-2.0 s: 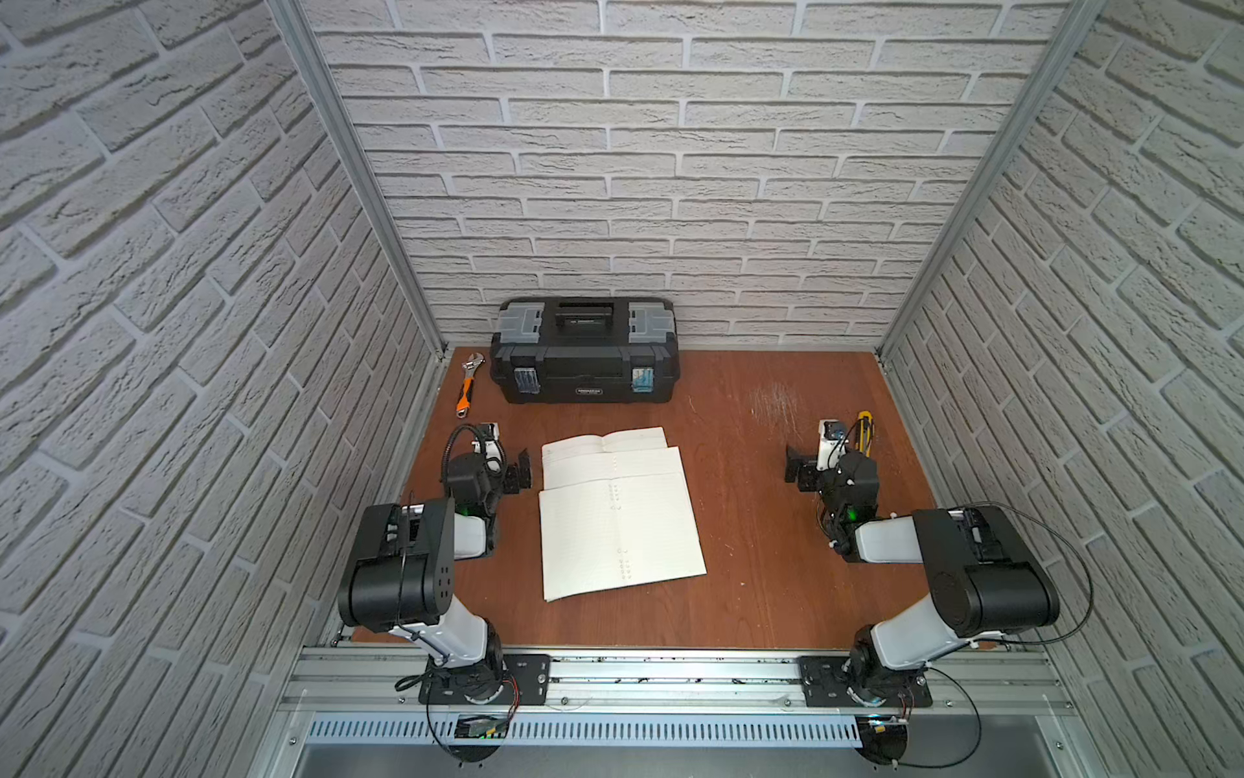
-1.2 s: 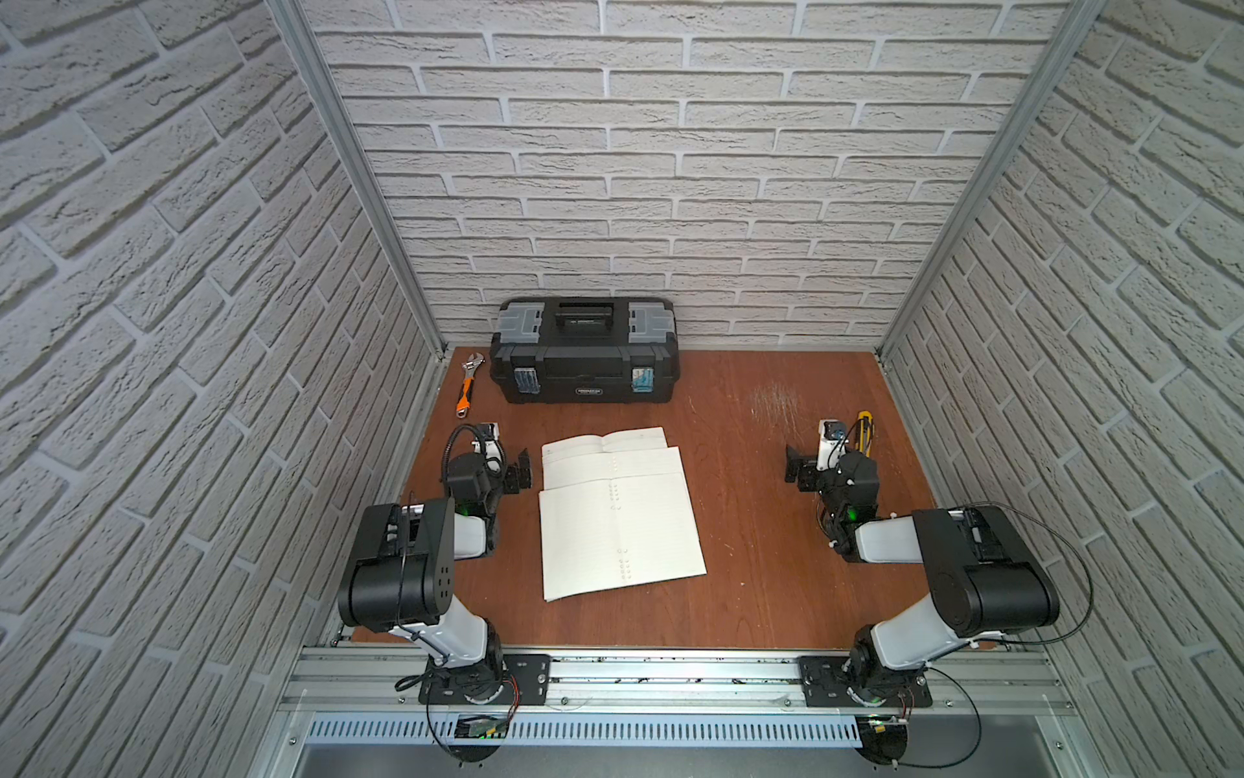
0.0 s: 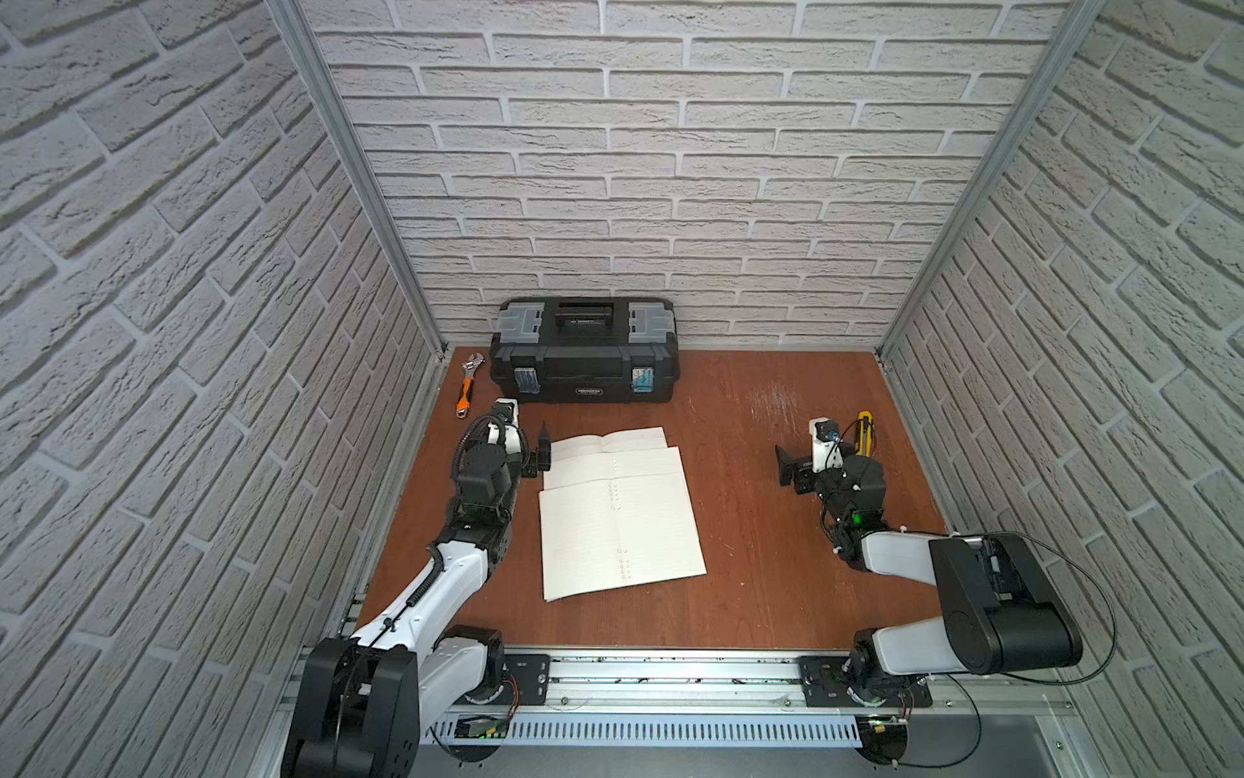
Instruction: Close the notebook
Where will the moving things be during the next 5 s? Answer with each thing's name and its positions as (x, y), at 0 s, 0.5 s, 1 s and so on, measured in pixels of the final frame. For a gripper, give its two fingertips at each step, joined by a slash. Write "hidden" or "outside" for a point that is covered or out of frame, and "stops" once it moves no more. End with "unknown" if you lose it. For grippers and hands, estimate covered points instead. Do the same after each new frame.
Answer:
robot's left gripper: (490, 423)/(541, 425) (499, 428)/(549, 430) (515, 448)/(566, 444) (538, 520)/(575, 506) (546, 546)/(575, 522) (557, 565)/(580, 539) (563, 566)/(587, 541) (570, 585)/(598, 562) (581, 594)/(618, 588) stops
robot's right gripper: (776, 448)/(821, 438) (773, 398)/(821, 382) (758, 430)/(801, 417) (707, 494)/(744, 484) (657, 537)/(693, 522) (644, 543)/(679, 532) (639, 549)/(673, 539) (638, 549)/(673, 541) stops

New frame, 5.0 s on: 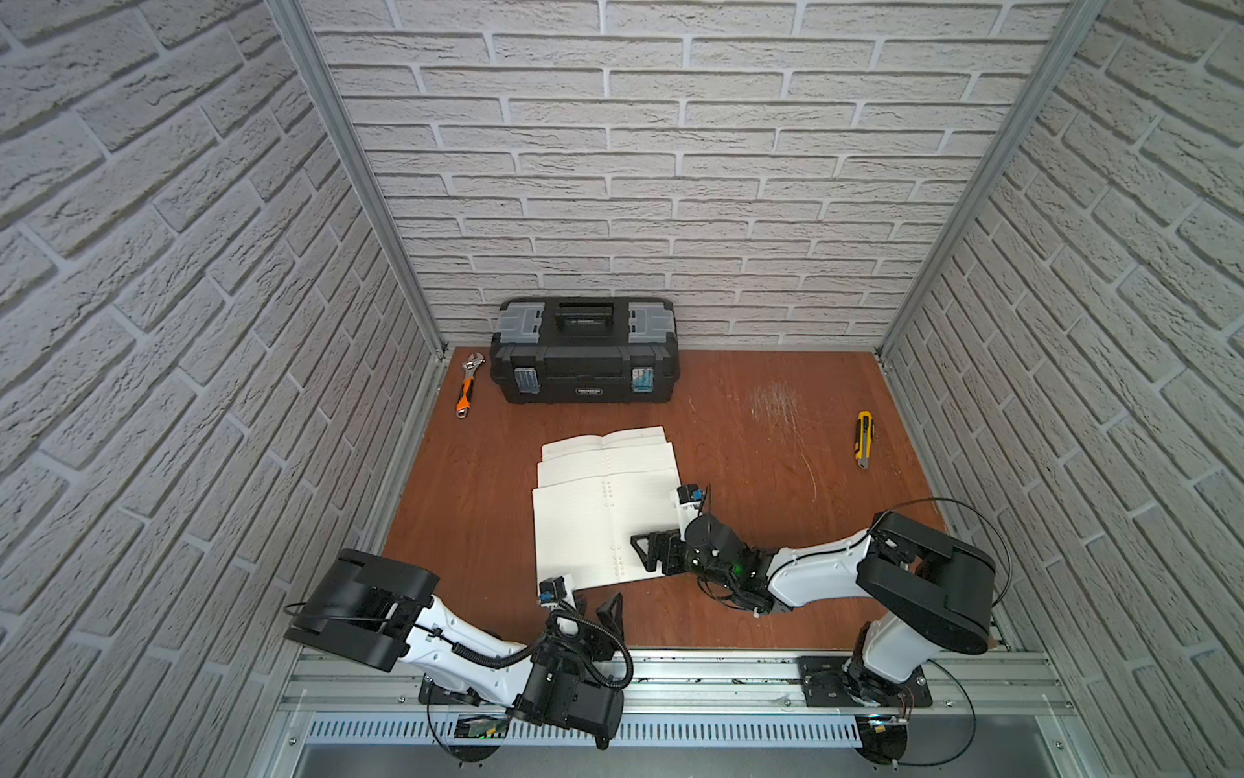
robot's left gripper: (586, 599)/(619, 596) (585, 595)/(617, 589) (565, 586)/(596, 577) (566, 582)/(598, 574) (569, 578)/(597, 572) (578, 572)/(583, 571) (568, 567)/(584, 564) (564, 563)/(581, 560) (574, 568)/(587, 554) (592, 588)/(608, 570) (576, 600)/(599, 589)

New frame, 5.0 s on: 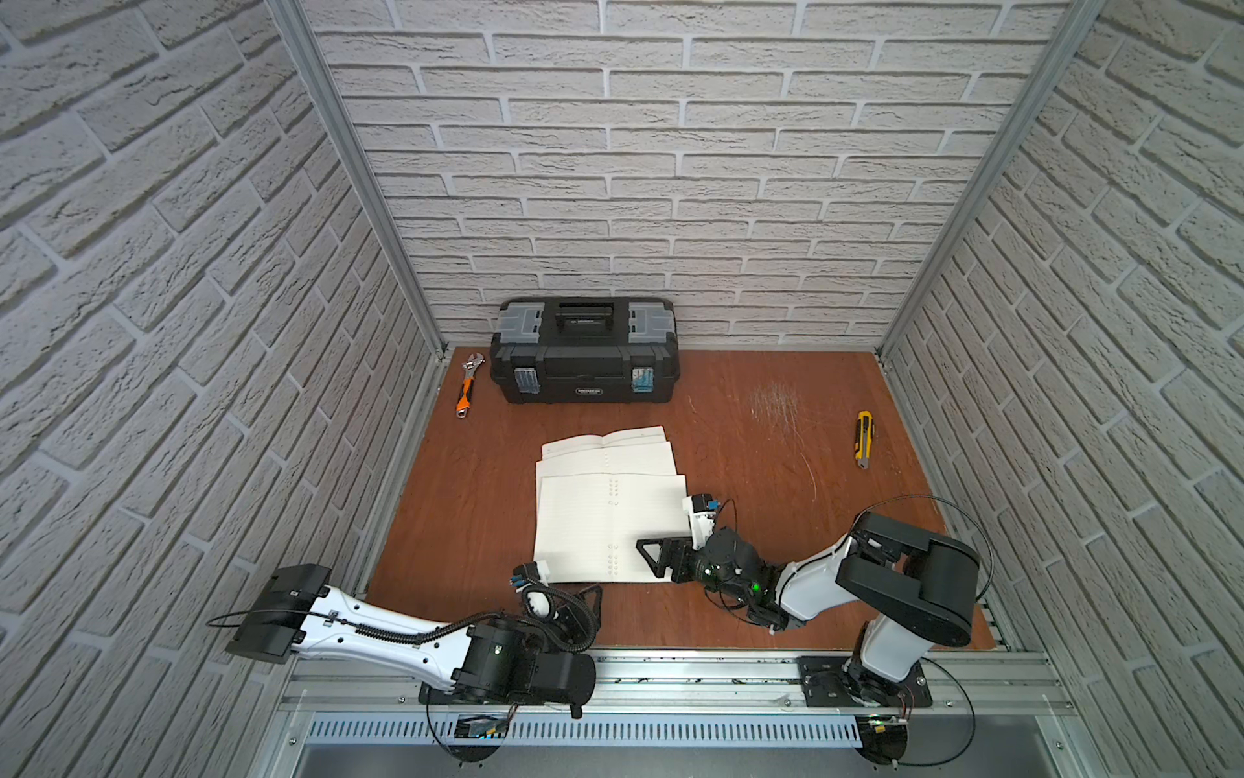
purple-covered notebook: (612, 527) (612, 527) (612, 527) (612, 527) (612, 527) (610, 525) (610, 523) (609, 520) (615, 514) (633, 507) (655, 506)
robot's left gripper: (576, 600)/(599, 589) (575, 592)/(596, 580) (583, 587)/(602, 568) (599, 588)/(619, 568) (587, 589)/(612, 573) (552, 582)/(582, 571) (553, 574)/(578, 561) (566, 569)/(582, 555) (565, 553)/(571, 546) (584, 541)/(585, 541) (617, 535)/(617, 534)
robot's right gripper: (639, 547)/(666, 546) (638, 547)/(665, 546) (638, 547)/(664, 546) (638, 547)/(664, 547) (639, 548)/(664, 548) (639, 546)/(663, 547) (639, 546)/(663, 547) (640, 547)/(664, 547) (639, 546)/(661, 547) (643, 545)/(662, 545) (669, 541)/(687, 543)

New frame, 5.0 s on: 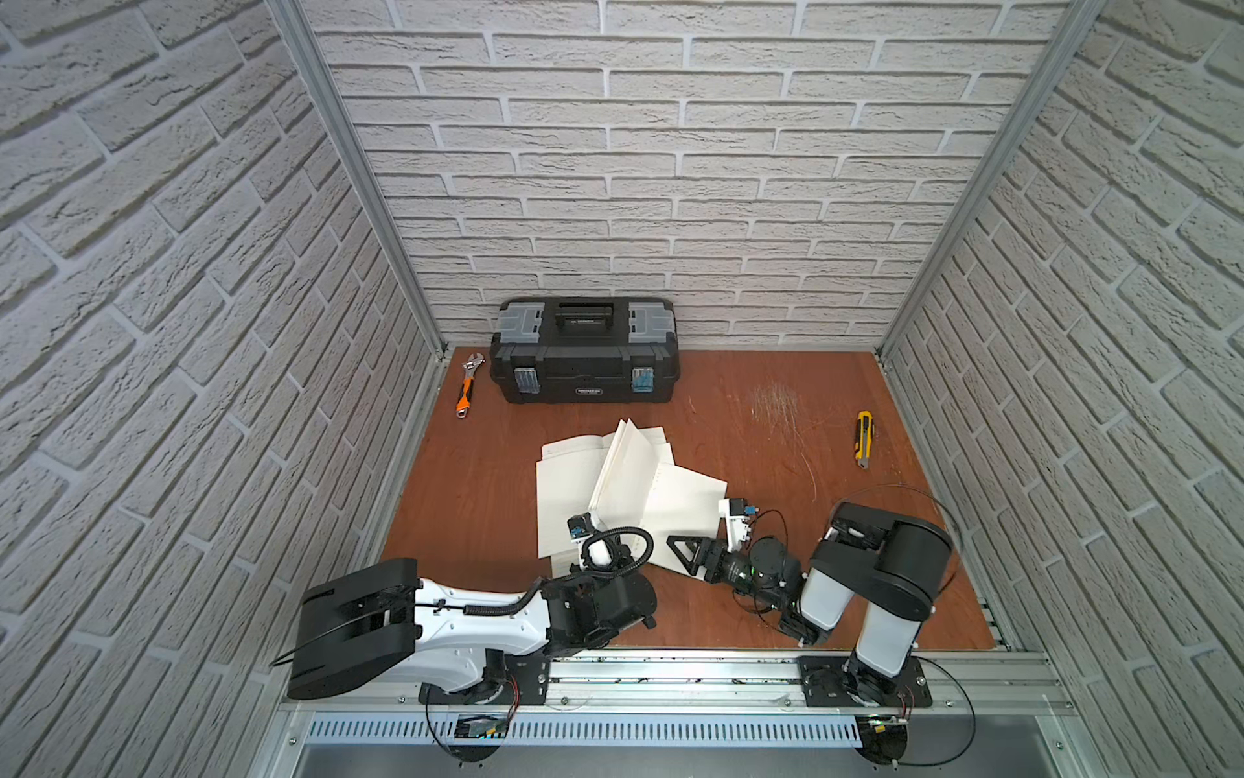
purple-covered notebook: (655, 506) (684, 506) (720, 501) (743, 494) (762, 490) stops
robot's left gripper: (616, 535)/(617, 534) (652, 529)/(653, 530) (701, 533)/(702, 534) (739, 540)/(739, 540) (762, 534)/(763, 534) (763, 534)/(763, 534) (759, 531)/(767, 539) (759, 523)/(771, 534) (741, 523)/(751, 531) (701, 506)/(714, 514) (646, 485)/(662, 490)
robot's right gripper: (669, 541)/(687, 543) (720, 497)/(757, 498) (767, 501)/(813, 506) (777, 450)/(819, 460) (752, 447)/(787, 456) (746, 463)/(780, 475) (747, 462)/(780, 474) (749, 472)/(783, 484) (755, 478)/(789, 491) (766, 477)/(799, 489) (737, 530)/(770, 542)

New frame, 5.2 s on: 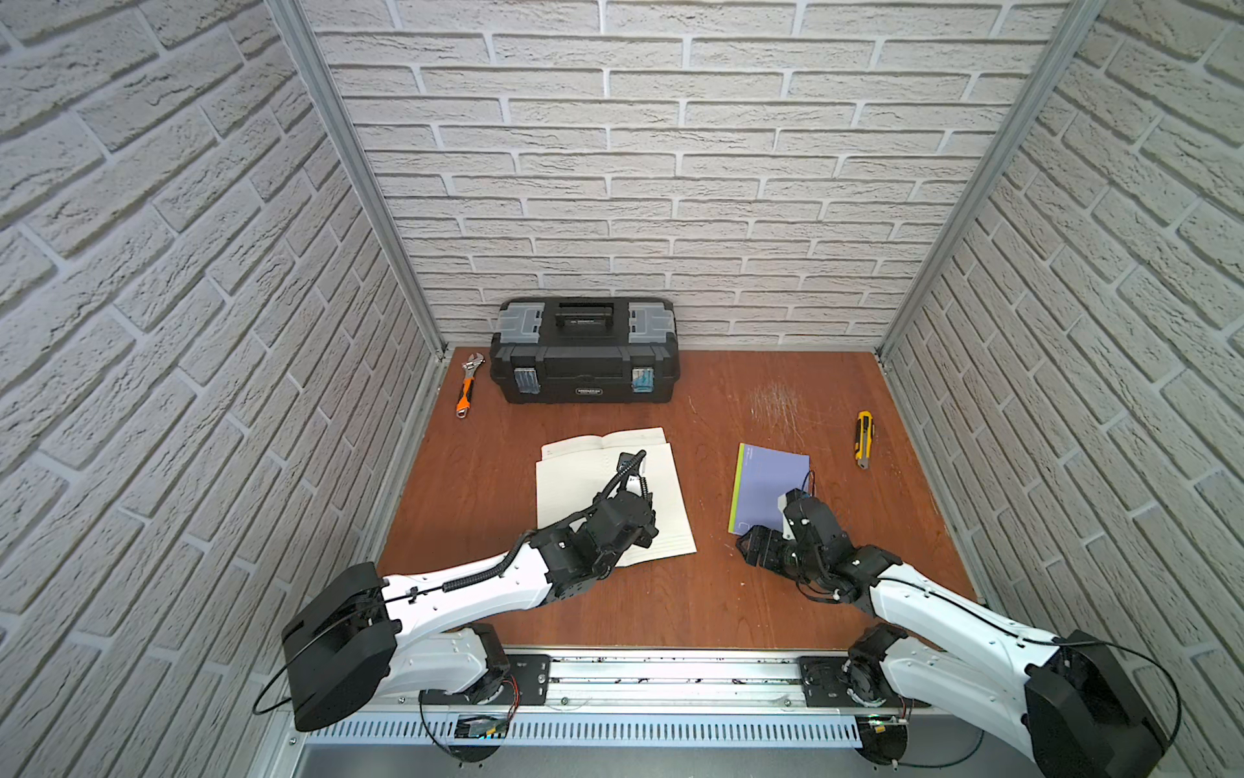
robot's left gripper: (634, 491)/(650, 495) (621, 496)/(639, 500) (618, 499)/(637, 503) (617, 499)/(637, 504) (601, 504)/(619, 504) (583, 536)/(596, 528) (577, 553)/(589, 542) (575, 557)/(586, 544) (574, 565)/(585, 552) stops
robot's right gripper: (737, 544)/(771, 557) (725, 523)/(759, 536) (738, 525)/(776, 538) (740, 523)/(779, 534) (734, 514)/(771, 522) (665, 514)/(699, 514) (634, 504)/(666, 503) (629, 511)/(661, 510) stops

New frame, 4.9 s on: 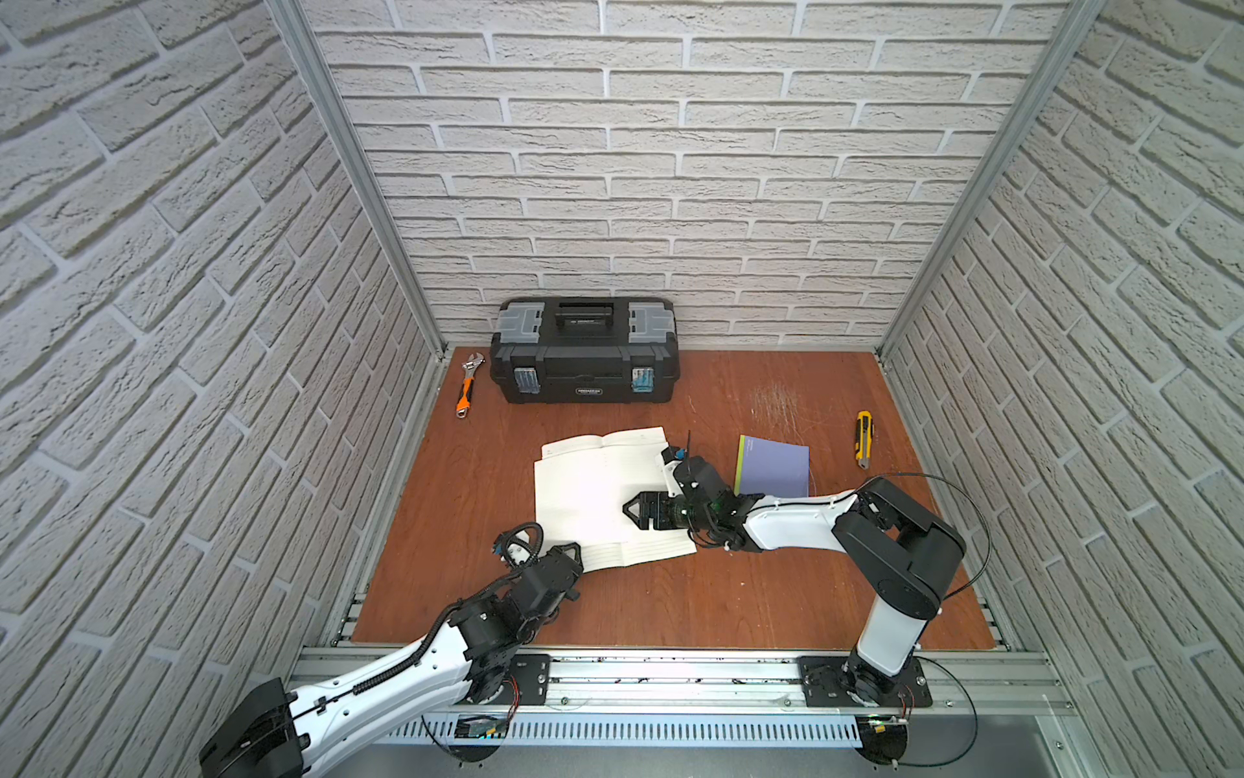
robot's left gripper: (567, 562)/(577, 548) (565, 560)/(575, 546) (566, 556)/(577, 541) (568, 552)/(579, 539) (578, 548)/(581, 545) (574, 548)/(588, 536) (578, 550)/(590, 534) (592, 544)/(599, 526) (600, 530)/(603, 515) stops

